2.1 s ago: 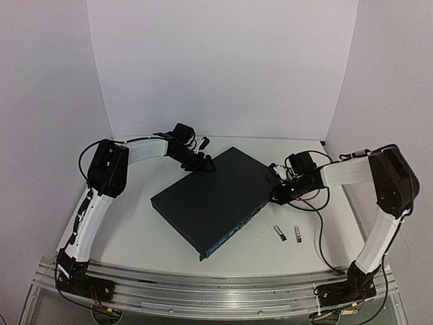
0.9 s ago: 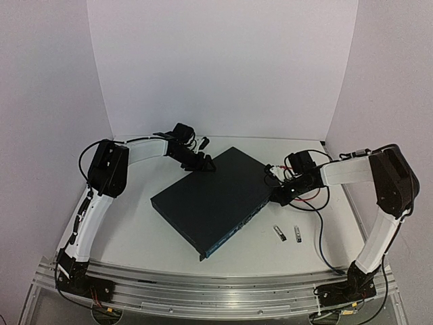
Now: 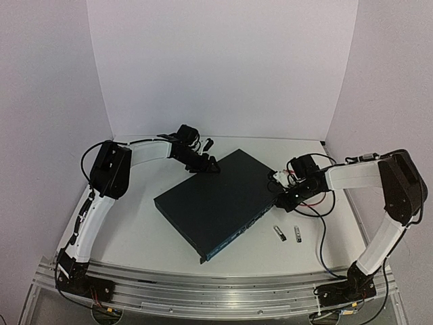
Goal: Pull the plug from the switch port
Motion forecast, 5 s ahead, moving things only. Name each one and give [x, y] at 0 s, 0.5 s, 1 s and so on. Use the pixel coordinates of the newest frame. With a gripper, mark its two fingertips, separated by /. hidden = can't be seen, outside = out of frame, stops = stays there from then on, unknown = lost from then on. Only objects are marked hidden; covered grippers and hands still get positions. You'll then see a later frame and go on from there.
robot's right gripper: [278, 205]/[279, 204] [286, 215]/[292, 211] [278, 197]/[298, 202] [278, 202]/[298, 209] [277, 201]/[298, 209] [277, 201]/[297, 210] [276, 201]/[296, 211] [276, 202]/[296, 211] [284, 212]/[306, 218] [284, 208]/[306, 208] [273, 206]/[283, 201]

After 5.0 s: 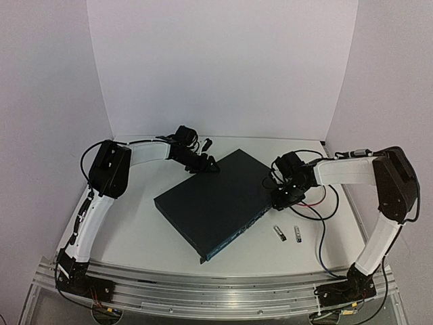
silver transceiver module: hidden hidden hidden hidden hidden [279, 209] hidden [257, 236] [255, 240] stops
robot's right gripper: [273, 206]/[283, 202] [274, 205]/[279, 202] [273, 207]/[276, 205] [273, 207]/[274, 206] [274, 207]/[275, 206] [285, 216]/[286, 215] [293, 205]/[294, 205] [271, 236]/[271, 235] [258, 240]/[268, 228] [290, 184]/[307, 192] [301, 179]/[306, 192]

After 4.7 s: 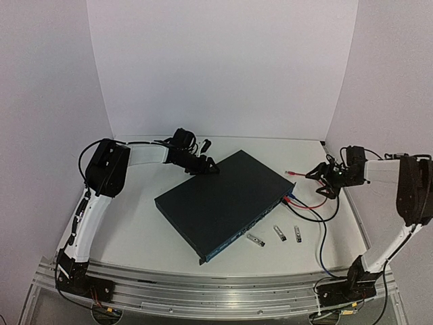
robot's right gripper: [305, 176]/[315, 190] [299, 177]/[302, 190] [296, 182]/[298, 195] [289, 187]/[292, 198] [289, 190]/[291, 201] [289, 192]/[291, 201] [289, 193]/[291, 201] [288, 193]/[289, 200] [287, 193]/[289, 199] [287, 193]/[288, 195] [288, 194]/[288, 194]

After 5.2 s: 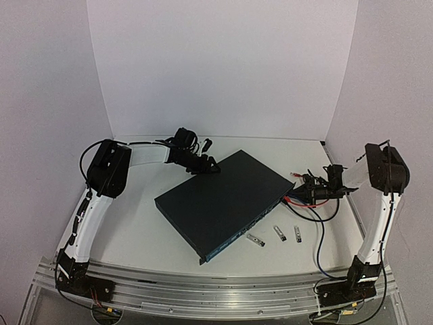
blue ethernet cable: [323, 234] [326, 234] [326, 234] [326, 226] [327, 204] [325, 165] [310, 132] [276, 137] [274, 137] [278, 134] [276, 136]
red ethernet cable: [325, 194] [328, 195] [329, 195] [333, 192] [338, 190] [335, 192] [327, 194] stops
robot's right gripper: [288, 194]/[288, 195] [293, 197]/[293, 197] [296, 198]/[296, 198] [307, 183]/[307, 183] [327, 149]/[327, 149] [340, 111]/[341, 111] [345, 78]/[345, 78] [309, 100]/[309, 100] [305, 131]/[307, 135] [304, 142]/[311, 151] [300, 146]/[312, 158]

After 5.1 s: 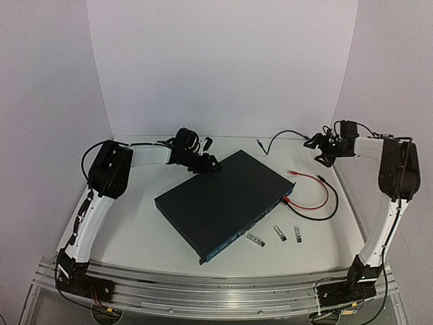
robot's right gripper: [303, 145]/[313, 158] [296, 174]/[299, 189] [289, 183]/[291, 195] [288, 188]/[290, 200] [286, 196]/[288, 205] [285, 196]/[287, 203] [284, 196]/[286, 203] [283, 197]/[285, 203] [283, 197]/[284, 201] stops

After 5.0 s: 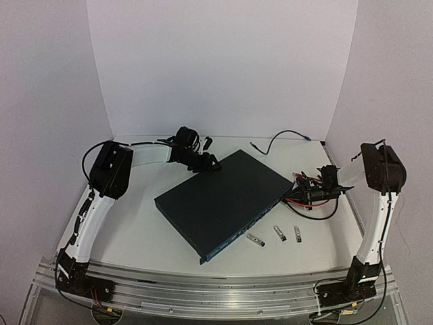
red ethernet cable: [326, 194] [326, 194] [332, 198] [333, 188] [321, 154] [300, 145] [294, 160] stops
robot's right gripper: [283, 197]/[283, 198] [284, 198]/[284, 198] [290, 200]/[290, 201] [298, 181]/[298, 182] [302, 125]/[302, 125] [273, 133]/[274, 133] [271, 135]/[281, 142] [287, 162]/[297, 174] [285, 188]/[292, 202] [284, 197]/[289, 207] [284, 195]/[287, 204]

